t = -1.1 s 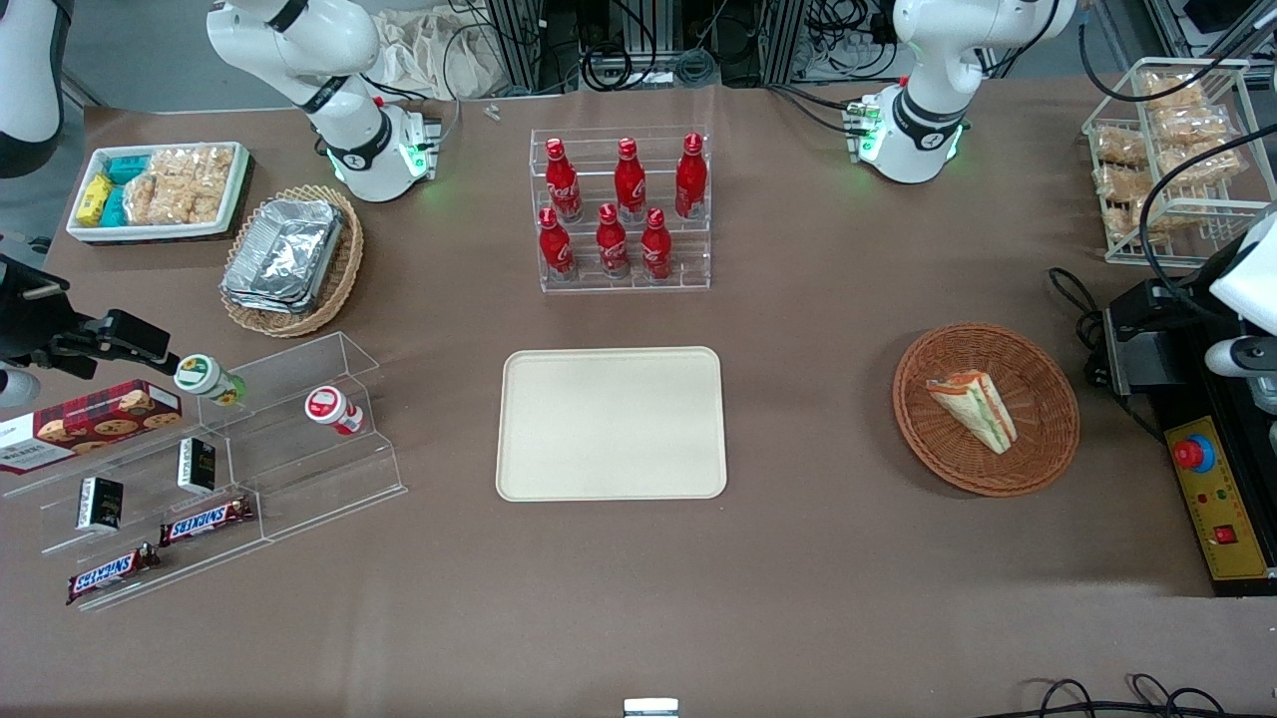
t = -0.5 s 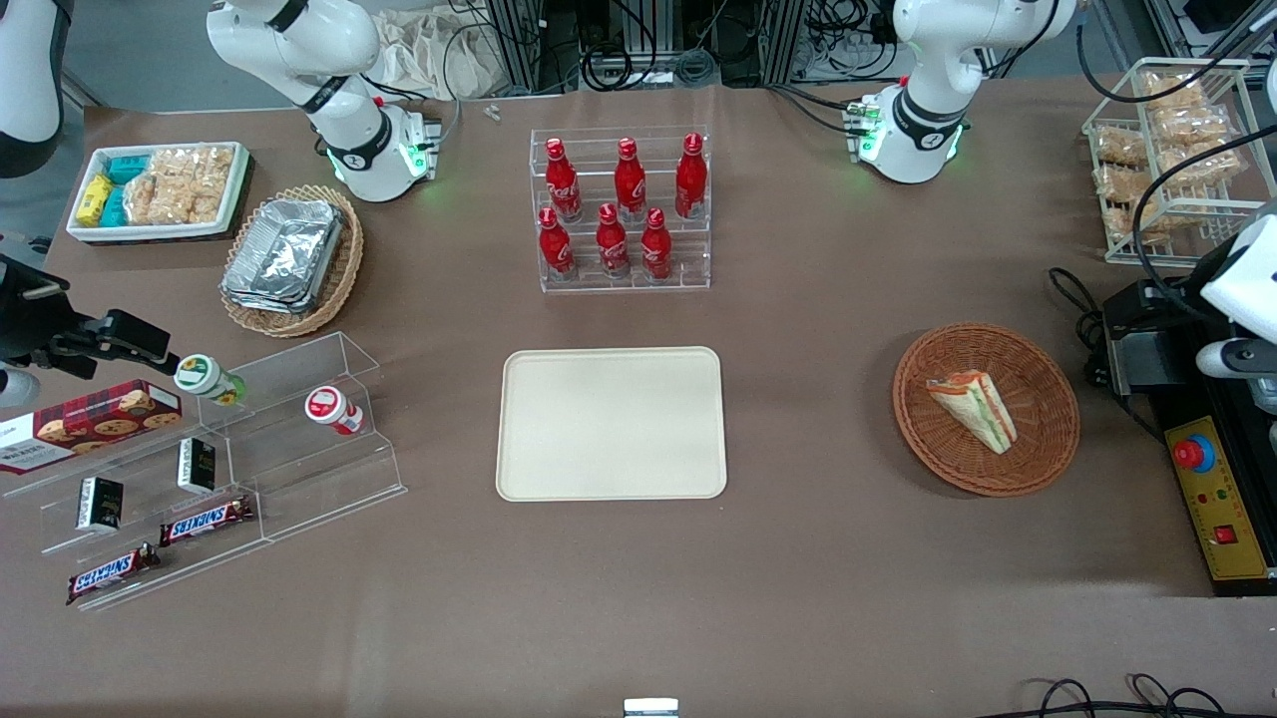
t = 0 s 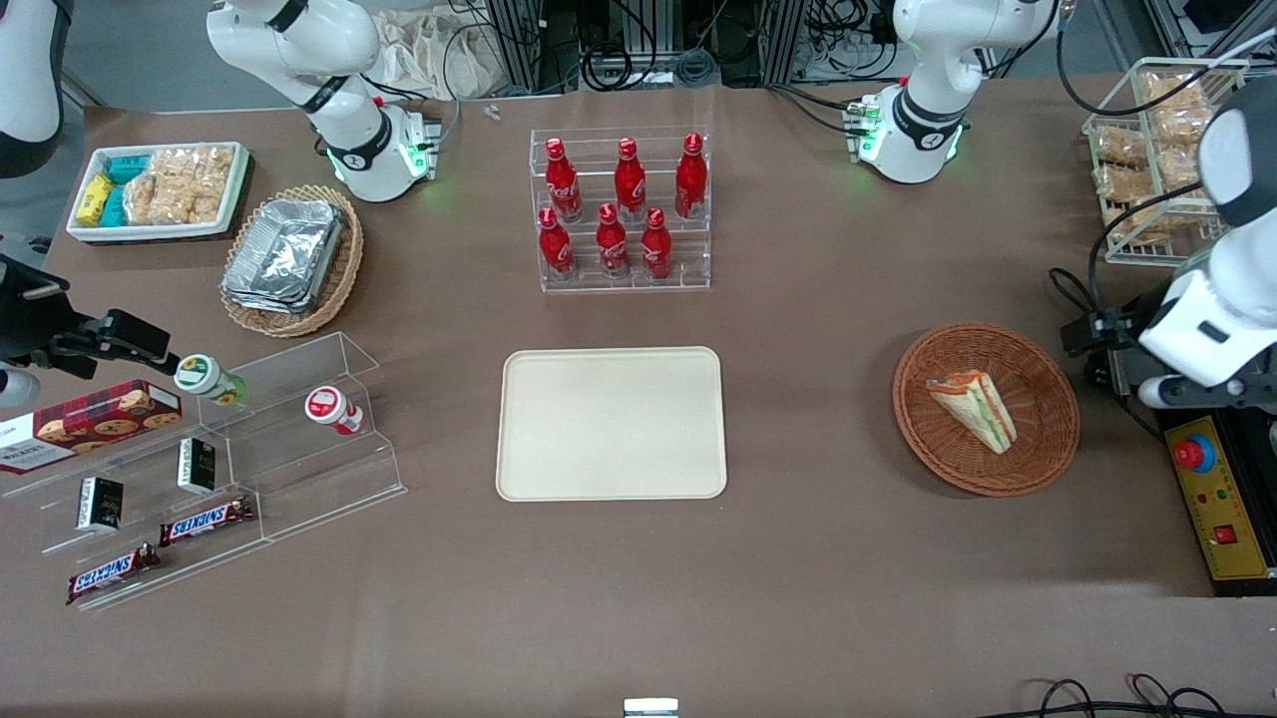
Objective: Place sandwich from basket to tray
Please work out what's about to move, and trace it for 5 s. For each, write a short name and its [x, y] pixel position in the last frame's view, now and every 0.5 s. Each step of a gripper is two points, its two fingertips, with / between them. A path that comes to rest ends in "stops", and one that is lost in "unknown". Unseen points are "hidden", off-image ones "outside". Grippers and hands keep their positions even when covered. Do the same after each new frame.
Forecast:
wrapped triangular sandwich: [976, 409] [976, 409] [976, 409] [976, 409] [976, 409] [985, 400] [1023, 362] [1016, 330] [920, 333] hidden hidden
gripper: [1070, 352]/[1151, 348] [1017, 386]/[1078, 362] [987, 405]/[1034, 374] [972, 418]/[1011, 384] [966, 421]/[999, 390] [981, 411]/[990, 401] [1031, 366]/[1039, 357] [1038, 331]/[1048, 326] [917, 324]/[928, 322] [780, 348]/[795, 349] [720, 386]/[733, 387]

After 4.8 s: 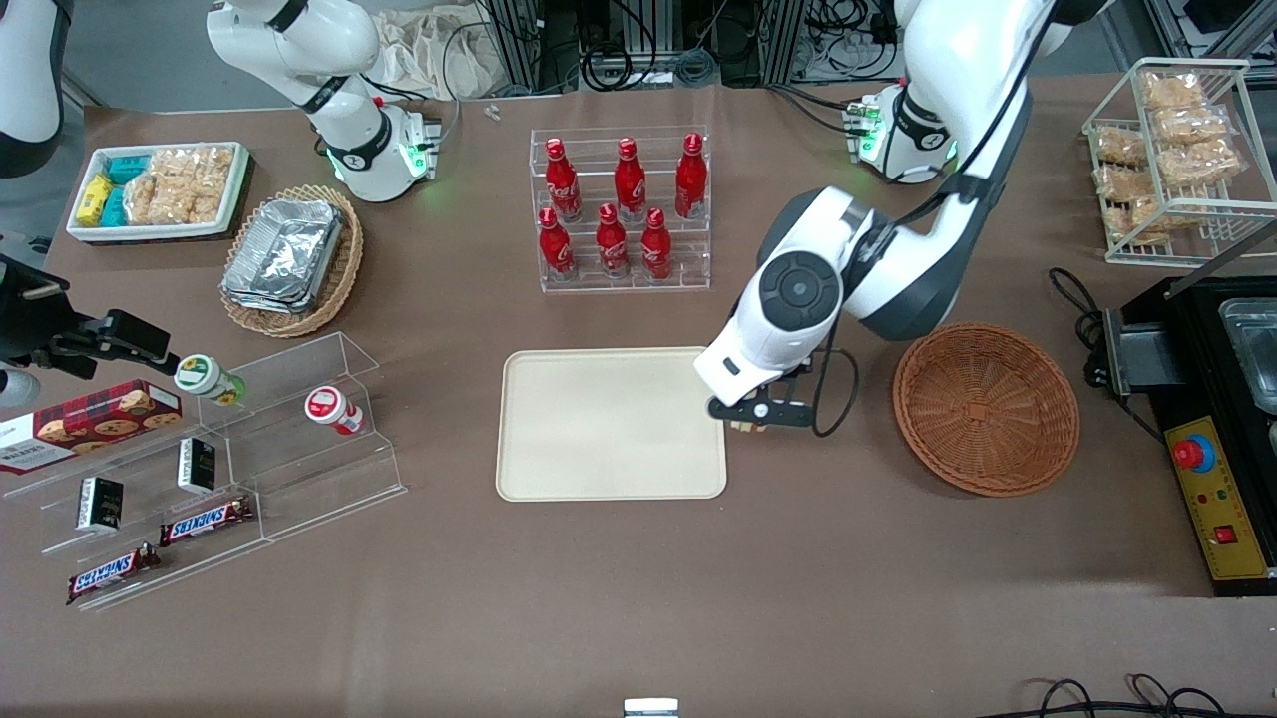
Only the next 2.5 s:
gripper: [743, 373]/[757, 374] [704, 404]/[716, 404] [696, 414]/[712, 415] [690, 399]/[744, 400] [804, 361]/[871, 363] [960, 323]/[1038, 326]

